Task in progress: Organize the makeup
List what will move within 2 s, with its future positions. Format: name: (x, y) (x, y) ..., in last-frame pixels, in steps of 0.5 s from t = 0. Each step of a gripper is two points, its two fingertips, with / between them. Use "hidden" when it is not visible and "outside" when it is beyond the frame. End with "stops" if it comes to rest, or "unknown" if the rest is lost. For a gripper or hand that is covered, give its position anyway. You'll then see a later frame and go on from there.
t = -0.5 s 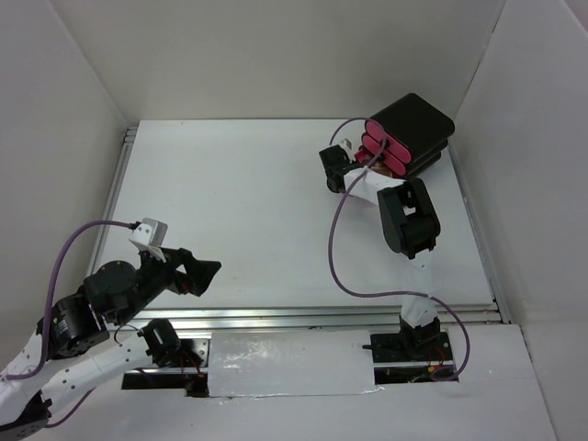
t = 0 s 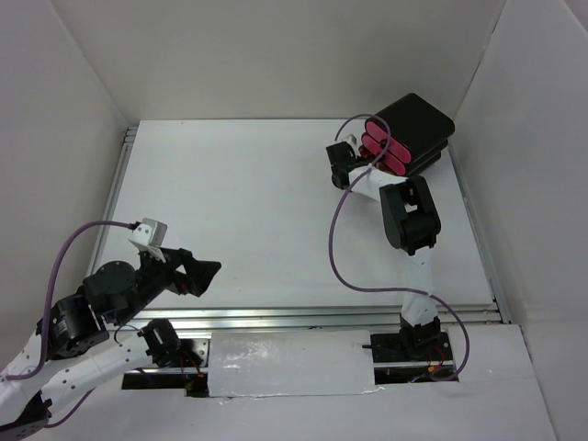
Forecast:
robot's left gripper: (191, 252)/(219, 263) (192, 253)/(220, 263) (193, 253)/(221, 263) (192, 252)/(221, 262) (153, 253)/(187, 244)
robot's right gripper: (377, 180)/(377, 180) (386, 172)/(386, 172) (390, 170)/(390, 170) (350, 178)/(357, 175) (355, 204)/(385, 201)

